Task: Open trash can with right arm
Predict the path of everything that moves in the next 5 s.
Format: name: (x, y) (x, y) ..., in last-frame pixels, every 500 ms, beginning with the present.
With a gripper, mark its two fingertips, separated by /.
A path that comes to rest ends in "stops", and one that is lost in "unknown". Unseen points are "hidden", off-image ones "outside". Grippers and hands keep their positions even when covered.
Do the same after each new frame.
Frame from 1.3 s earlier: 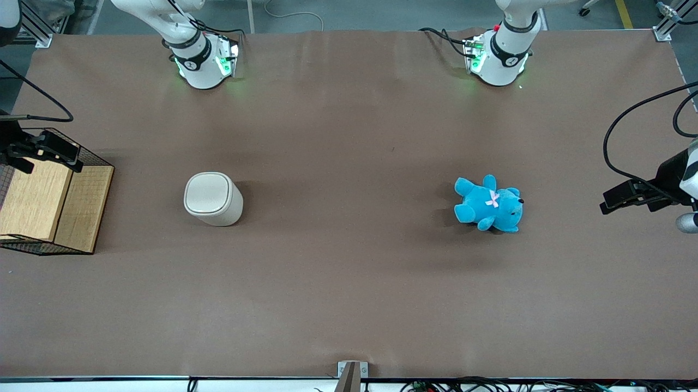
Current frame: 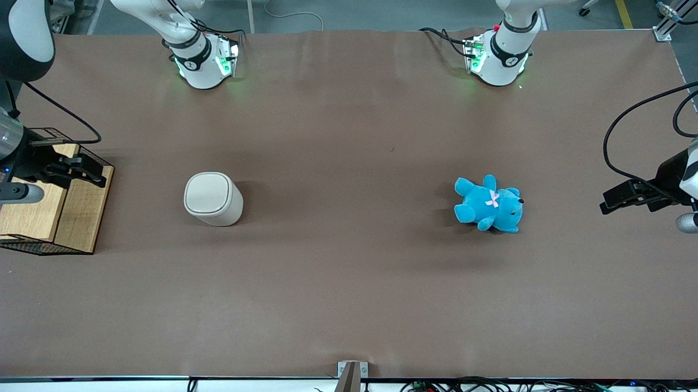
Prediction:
gripper: (69, 185)/(104, 183) (125, 174)/(127, 173) (165, 176)/(165, 176) (190, 191)/(190, 191) (201, 193)/(201, 193) (206, 196)/(207, 196) (208, 191)/(208, 191) (208, 190)/(208, 190) (185, 162)/(185, 162) (171, 163)/(175, 162) (133, 172)/(165, 171)

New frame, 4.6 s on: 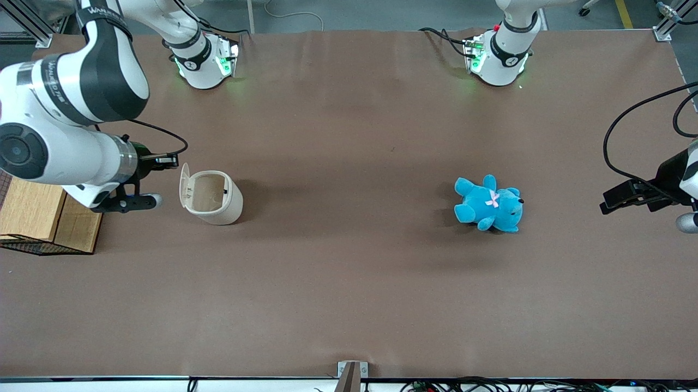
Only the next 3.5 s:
gripper: (164, 165)/(174, 164) (119, 176)/(157, 174) (72, 176)/(114, 177) (24, 185)/(70, 182) (37, 181)/(81, 179) (44, 182)/(86, 179) (45, 177)/(88, 174) (38, 176)/(83, 174)

